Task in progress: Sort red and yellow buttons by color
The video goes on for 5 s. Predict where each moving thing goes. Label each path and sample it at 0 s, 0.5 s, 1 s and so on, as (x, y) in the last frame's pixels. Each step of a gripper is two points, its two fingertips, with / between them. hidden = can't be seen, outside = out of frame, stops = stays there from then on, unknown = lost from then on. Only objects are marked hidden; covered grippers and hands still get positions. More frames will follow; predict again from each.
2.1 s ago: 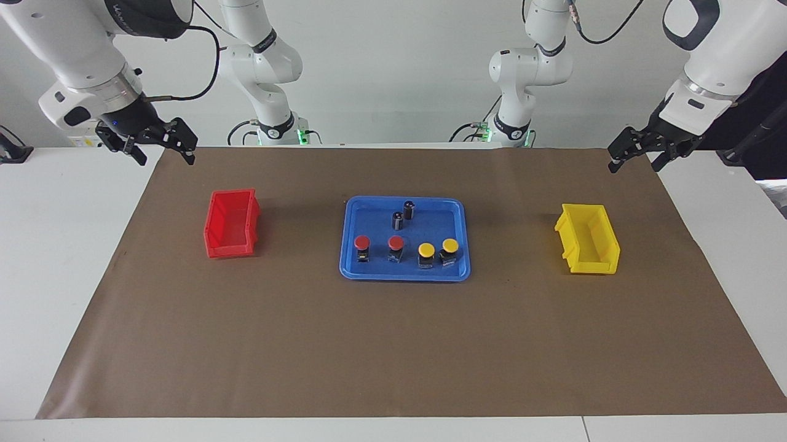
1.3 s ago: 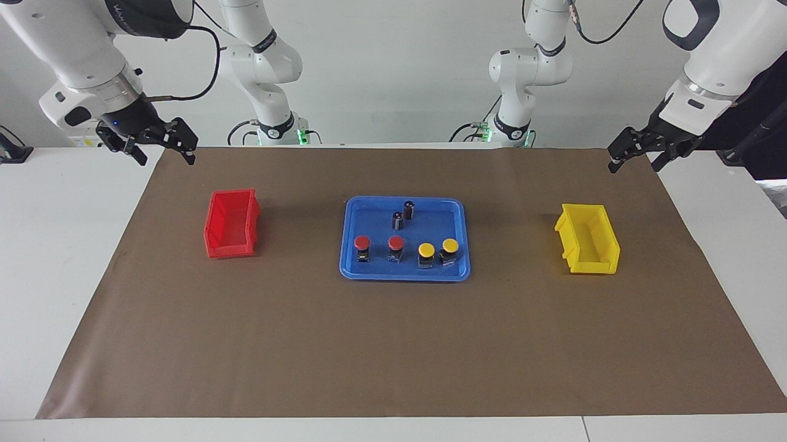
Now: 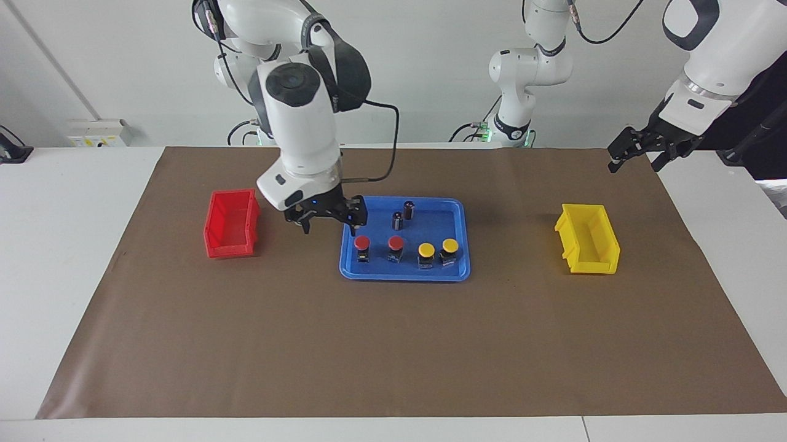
red button: (362, 248) (362, 248) (362, 248) (362, 248) (362, 248) (357, 245) (276, 208) (223, 189) (224, 197) (228, 206) (233, 210)
yellow button: (449, 252) (449, 252) (449, 252) (449, 252) (449, 252) (449, 252) (449, 252) (449, 252) (453, 245) (460, 234) (550, 222)
robot's left gripper: (615, 170)/(655, 168) (607, 170)/(648, 169) (560, 185)/(600, 184) (496, 207)/(533, 205) (461, 242)/(496, 238) (447, 244)/(480, 241) (438, 248)/(467, 245) (440, 250)/(464, 247) (439, 247)/(453, 246) (449, 232)/(465, 230) (558, 212)/(574, 210)
robot's right gripper: (308, 230)/(350, 233) (354, 252)/(390, 253) (347, 248)/(379, 250) (346, 244)/(373, 245) (349, 247)/(374, 247) (353, 248)/(367, 248) (267, 208)/(284, 207) (215, 183)/(230, 181) (214, 201)/(228, 199) (222, 208)/(235, 206) (226, 211)/(239, 209)

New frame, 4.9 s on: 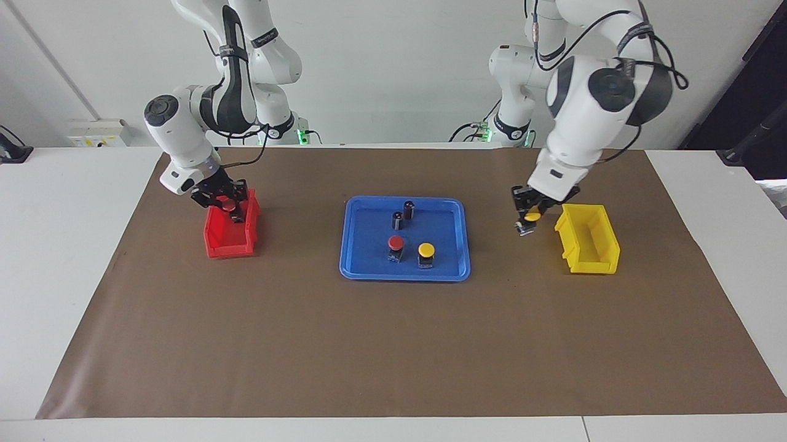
red button: (395, 248) (395, 248) (395, 248) (395, 248) (395, 248) (395, 248) (395, 248) (395, 248) (390, 247) (357, 237) (269, 211)
yellow button: (529, 222) (609, 222) (601, 227) (591, 229) stops
robot's left gripper: (521, 215)/(536, 213) (615, 214)/(630, 214) (601, 221)/(616, 222) (591, 223)/(605, 224) (586, 225)/(600, 226) (584, 225)/(598, 226) (583, 224)/(602, 226) (591, 217)/(613, 218) (544, 219)/(577, 218) (500, 220)/(532, 217) (443, 225)/(476, 223)
robot's right gripper: (226, 211)/(239, 209) (223, 211)/(242, 208) (215, 207)/(235, 203) (265, 200)/(294, 198) (367, 244)/(394, 244) (378, 253)/(403, 253) (380, 254)/(405, 254) (384, 247)/(408, 247) (388, 248)/(402, 247) (355, 238)/(372, 238) (231, 205)/(248, 203)

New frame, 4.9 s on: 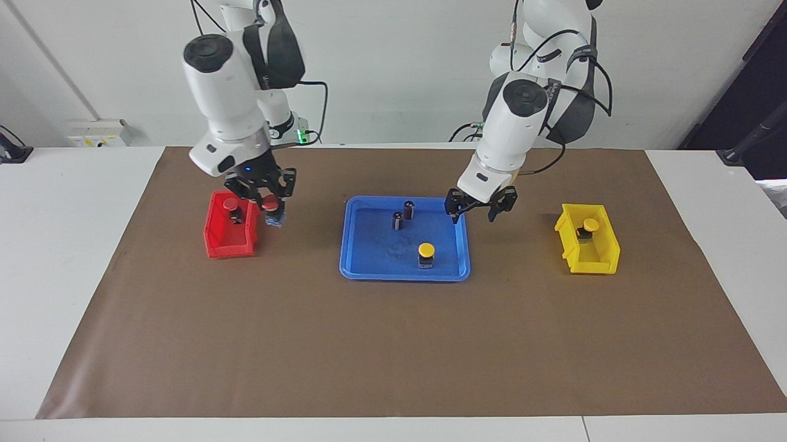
red button: (273, 210) (240, 218) (225, 222) (226, 225) (229, 228) stops
yellow button: (425, 255) (425, 255) (425, 255) (425, 255) (428, 250) (433, 239) (512, 232) (623, 246) (617, 251) (603, 247) (598, 248)
robot's left gripper: (449, 223)/(482, 221) (421, 252)/(453, 250) (418, 256)/(450, 254) (415, 257)/(444, 254) (420, 257)/(434, 255) (424, 243)/(438, 241) (515, 231)/(530, 228) (627, 243)/(643, 241) (621, 251)/(636, 249) (607, 243)/(622, 242) (601, 246)/(615, 245)
robot's right gripper: (245, 206)/(263, 204) (216, 215)/(232, 212) (213, 222)/(229, 218) (217, 225)/(232, 222) (221, 227)/(236, 224) (224, 228)/(238, 225) (219, 228)/(242, 223) (210, 223)/(235, 218) (183, 181)/(221, 176) (153, 157)/(199, 155) (143, 161)/(189, 160)

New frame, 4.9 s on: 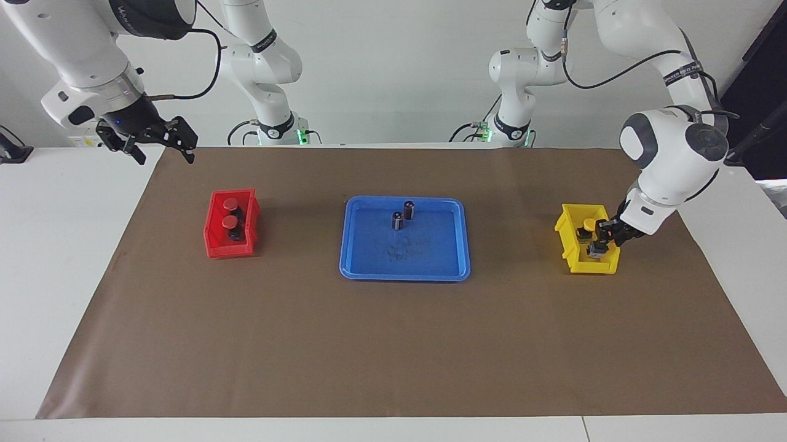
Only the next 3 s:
robot's left gripper: (603, 246)/(617, 244) (596, 251)/(610, 250) (593, 253)/(613, 252) (600, 242)/(629, 240) (603, 219)/(642, 218) (605, 204)/(644, 204) (612, 182)/(653, 182)

